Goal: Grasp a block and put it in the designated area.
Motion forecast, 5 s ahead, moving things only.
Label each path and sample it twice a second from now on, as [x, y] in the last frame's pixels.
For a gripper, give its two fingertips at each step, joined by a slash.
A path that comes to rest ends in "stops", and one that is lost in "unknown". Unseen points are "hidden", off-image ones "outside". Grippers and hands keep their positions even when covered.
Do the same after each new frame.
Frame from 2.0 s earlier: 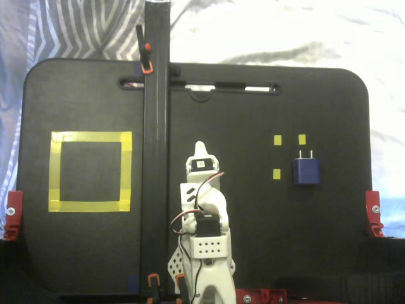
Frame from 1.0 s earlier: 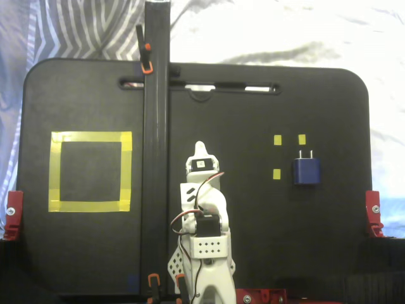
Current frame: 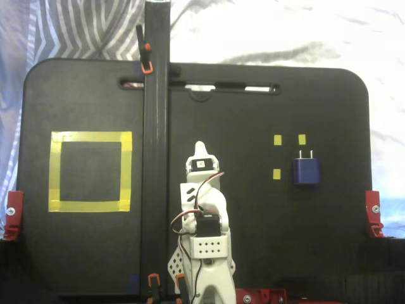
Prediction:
white robot gripper: [200, 143]/[200, 146] [200, 143]/[200, 146] [202, 139]/[202, 142] [211, 130]/[213, 132] [221, 114]/[225, 116] [241, 134]/[245, 136] [272, 154]/[276, 155] [301, 168]/[304, 170] [316, 169]/[320, 169] [309, 169]/[322, 170] [283, 167]/[322, 171]

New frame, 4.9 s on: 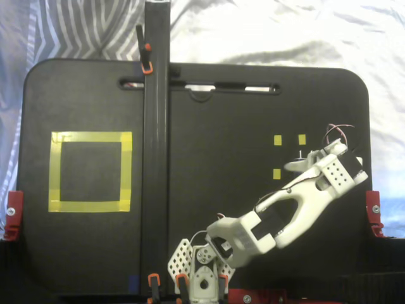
blue plug adapter: [306, 170] [306, 170] [306, 170] [307, 170] [307, 170] [301, 168] [294, 164] [266, 139] hidden hidden hidden
white robot gripper: [285, 167]/[323, 171] [278, 170]/[321, 172] [277, 171]/[320, 172] [287, 171]/[319, 173] [290, 172]/[318, 174] [285, 169]/[313, 171] [278, 165]/[307, 167] [249, 135]/[277, 145] [216, 122]/[244, 130] [168, 125]/[196, 127] [127, 138]/[156, 137]

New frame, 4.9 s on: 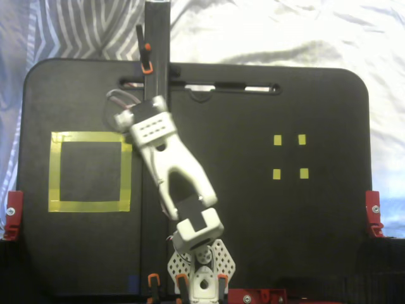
white robot gripper: [134, 134]/[162, 134] [103, 152]/[130, 150] [95, 158]/[123, 156] [88, 165]/[115, 163] [81, 171]/[109, 168] [75, 175]/[109, 168] [69, 173]/[107, 165] [64, 165]/[105, 160] [71, 156]/[103, 149] [97, 139]/[116, 131] [137, 111]/[149, 107]

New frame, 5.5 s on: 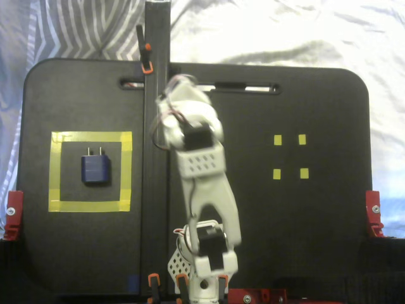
white robot gripper: [177, 82]/[182, 82] [194, 73]/[197, 74] [201, 76]/[202, 78] [201, 95]/[202, 97] [201, 113]/[201, 116] [200, 126]/[201, 129] [200, 134]/[200, 137] [200, 141]/[200, 145] [202, 142]/[202, 145] stops

